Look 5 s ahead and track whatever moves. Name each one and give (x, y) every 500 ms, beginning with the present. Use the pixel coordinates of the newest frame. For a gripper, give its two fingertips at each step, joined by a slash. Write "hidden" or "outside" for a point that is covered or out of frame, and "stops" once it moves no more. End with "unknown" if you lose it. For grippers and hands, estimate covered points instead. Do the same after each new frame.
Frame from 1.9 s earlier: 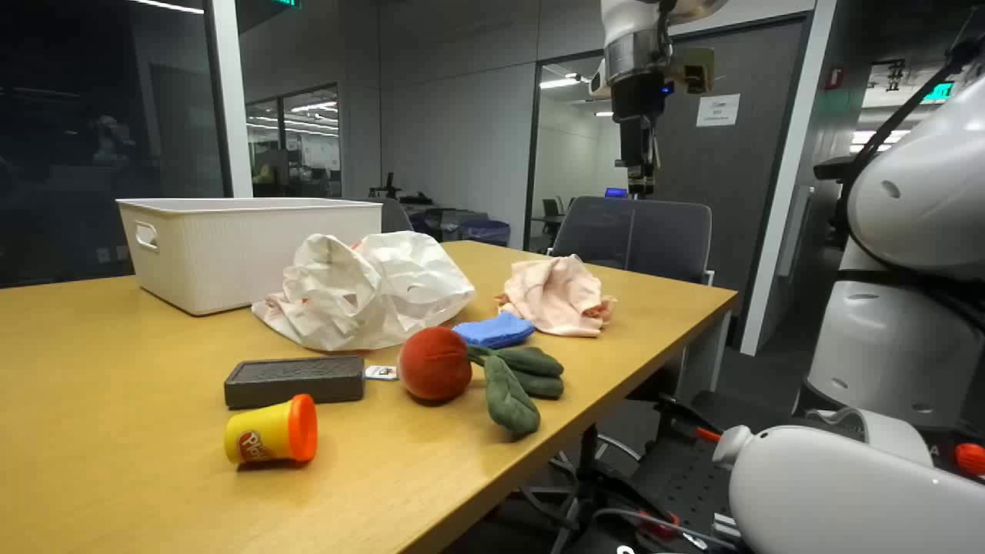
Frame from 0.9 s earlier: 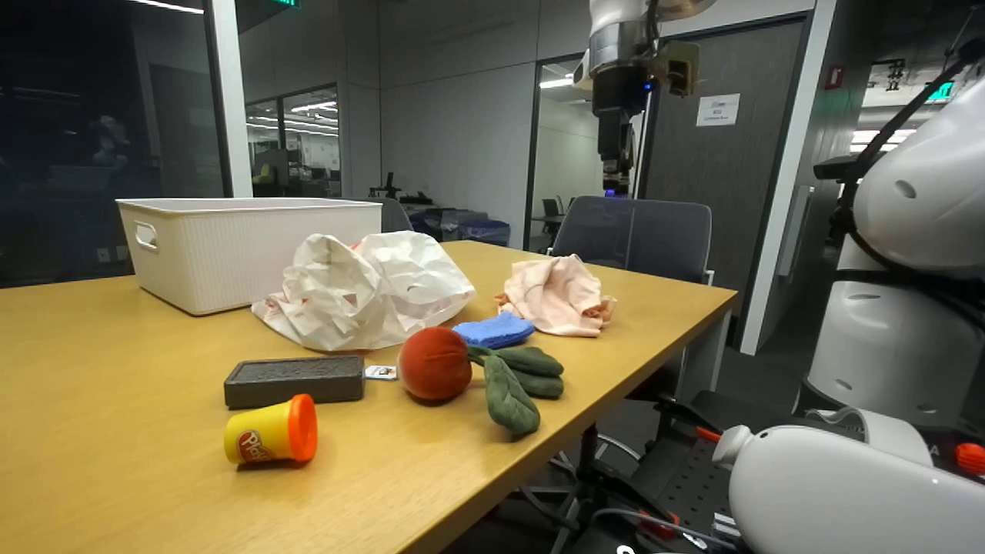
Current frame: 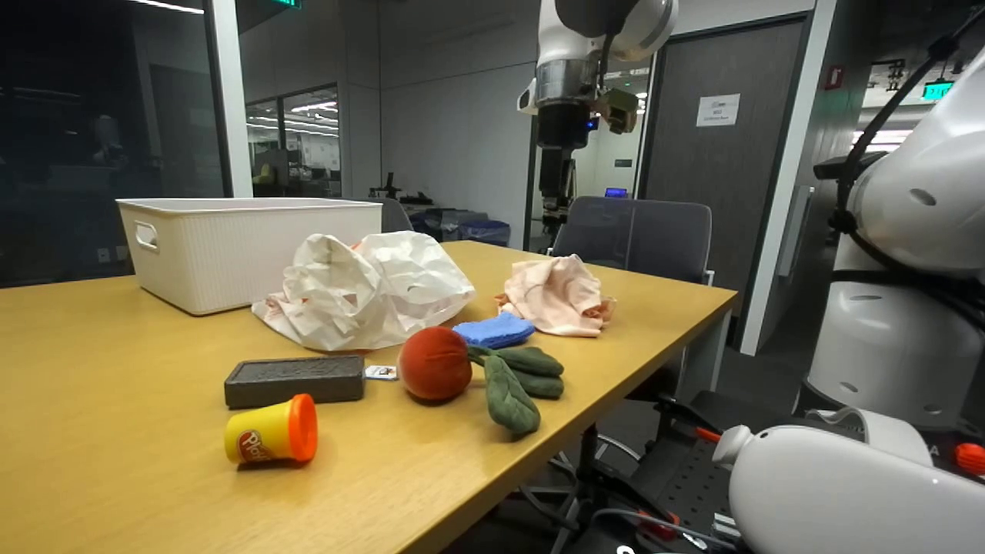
white plastic bag: (365, 292) (365, 292) (365, 292) (365, 292) (365, 293) (365, 294) (365, 293) (367, 287) (370, 275) (372, 263) (372, 253)
gripper: (561, 223)/(552, 225) (516, 231)/(511, 239) (452, 228)/(448, 240) (414, 252)/(412, 267) (397, 256)/(397, 274) (410, 262)/(411, 277) (420, 273)/(420, 276) (427, 252)/(427, 252) (449, 216)/(448, 215) (473, 206)/(473, 205) (474, 190)/(474, 189)

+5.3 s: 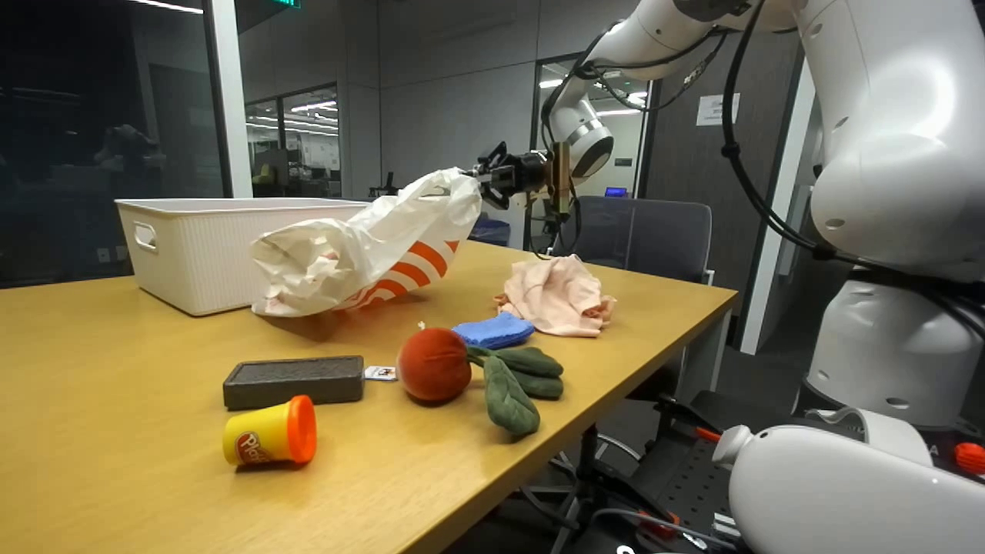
white plastic bag: (369, 251) (373, 266) (375, 285) stops
pale pink cloth: (556, 295) (556, 295) (556, 295) (556, 295) (556, 295) (556, 297) (557, 299) (557, 301) (558, 303) (559, 300) (556, 274)
gripper: (469, 188)/(468, 180) (473, 198)/(459, 165) (503, 172)/(477, 139) (559, 194)/(539, 185) (584, 194)/(571, 202) (576, 220)/(569, 222) (569, 261)/(566, 265) (565, 293)/(565, 303) (567, 312)/(566, 319) (572, 317)/(571, 320) (575, 282)/(575, 283)

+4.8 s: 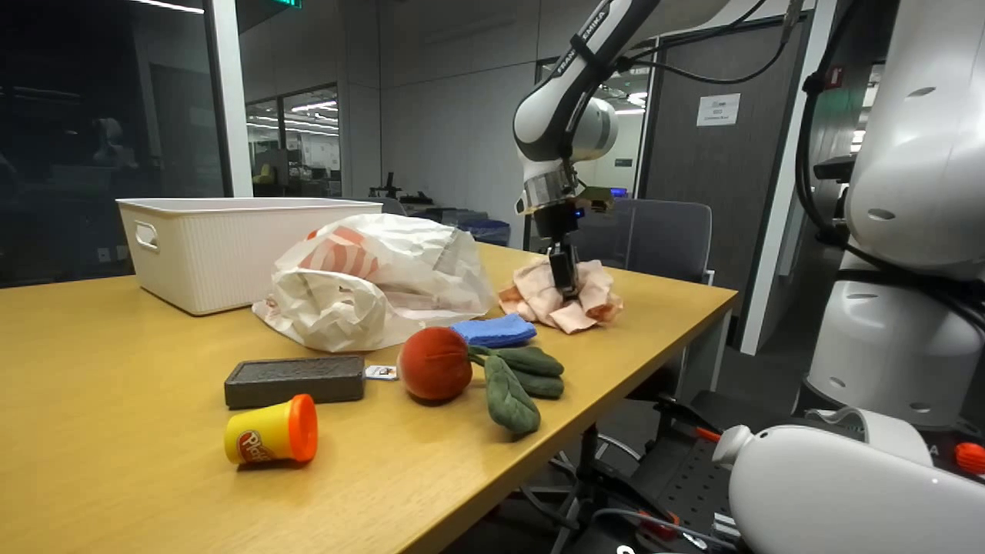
pale pink cloth: (560, 295) (550, 241) (531, 168) (510, 119) (479, 114) (448, 164) (438, 227) (433, 251) (421, 251) (416, 266) (409, 274)
gripper: (576, 305)/(574, 306) (569, 235)/(567, 237) (549, 156)/(548, 157) (528, 109)/(528, 111) (497, 98)/(498, 99) (462, 156)/(463, 158) (456, 208)/(458, 211) (451, 239)/(453, 243) (432, 242)/(434, 244) (422, 259)/(424, 261) (415, 278)/(416, 281)

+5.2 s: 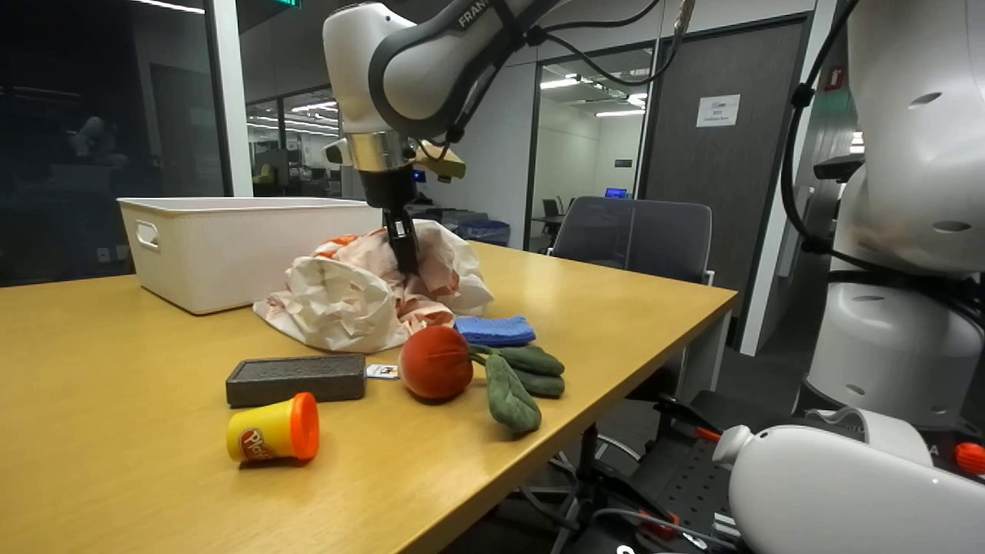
gripper: (409, 273)/(410, 276) (422, 271)/(422, 282) (448, 257)/(447, 275) (477, 220)/(480, 222) (513, 226)/(517, 223) (503, 240)/(505, 239) (480, 277)/(483, 279) (468, 309)/(481, 320) (459, 337)/(482, 355) (460, 351)/(488, 369) (476, 372)/(492, 380)

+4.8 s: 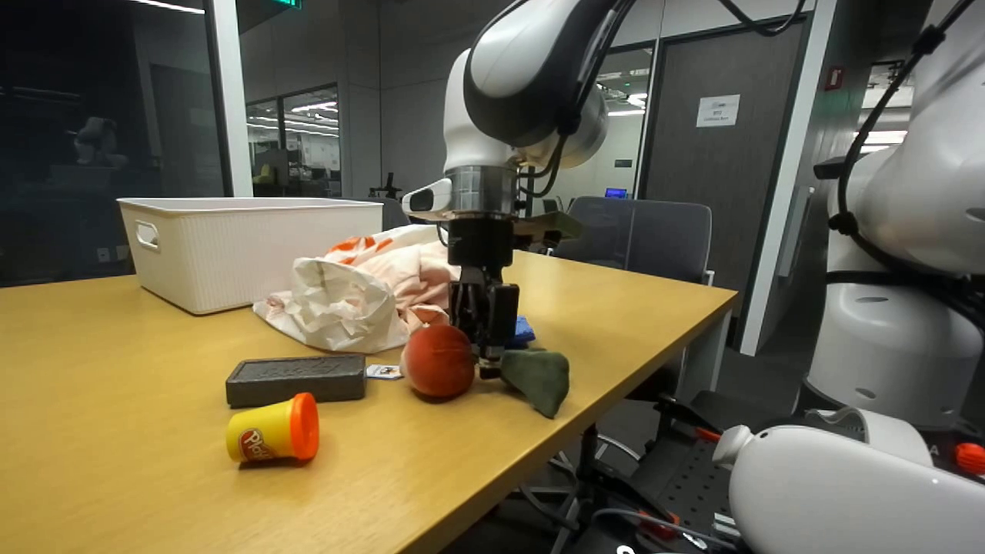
red plush radish with green leaves: (482, 369) (474, 360) (452, 315) (434, 285) (424, 278) (409, 281) (392, 289) stops
gripper: (469, 365)/(491, 377) (481, 374)/(485, 376) (449, 322)/(451, 323) (430, 263)/(431, 265) (429, 268)/(430, 270) (399, 280)/(400, 282) (385, 305)/(386, 308) (380, 291)/(387, 313) (385, 272)/(394, 303) (400, 263)/(408, 284) (402, 263)/(416, 276)

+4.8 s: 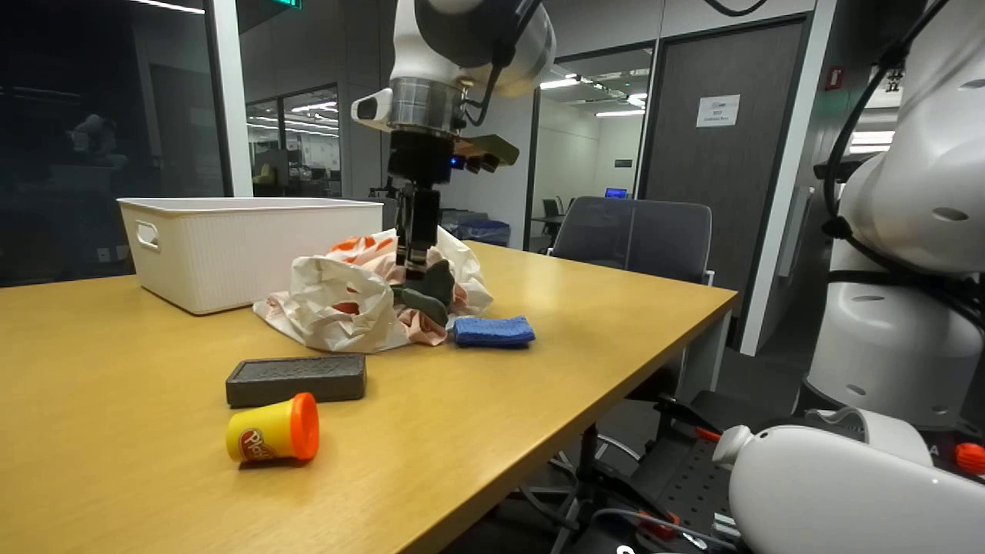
white plastic bag: (372, 292) (372, 292) (372, 292) (372, 292) (372, 292) (372, 289) (346, 281) (320, 272) (322, 290) (312, 295) (312, 295)
pale pink cloth: (409, 291) (409, 291) (409, 291) (409, 291) (409, 291) (406, 288) (386, 287) (366, 286) (363, 299) stops
red plush radish with green leaves: (392, 294) (392, 294) (392, 294) (392, 294) (392, 294) (390, 292) (365, 287) (340, 282) (335, 304) stops
gripper: (404, 265)/(415, 280) (396, 270)/(415, 282) (343, 300)/(363, 319) (341, 284)/(362, 315) (352, 308)/(365, 327) (355, 305)/(356, 307) (310, 272)/(311, 275) (259, 211)/(260, 215) (289, 257)/(291, 269) (320, 211)/(324, 261) (342, 201)/(337, 266)

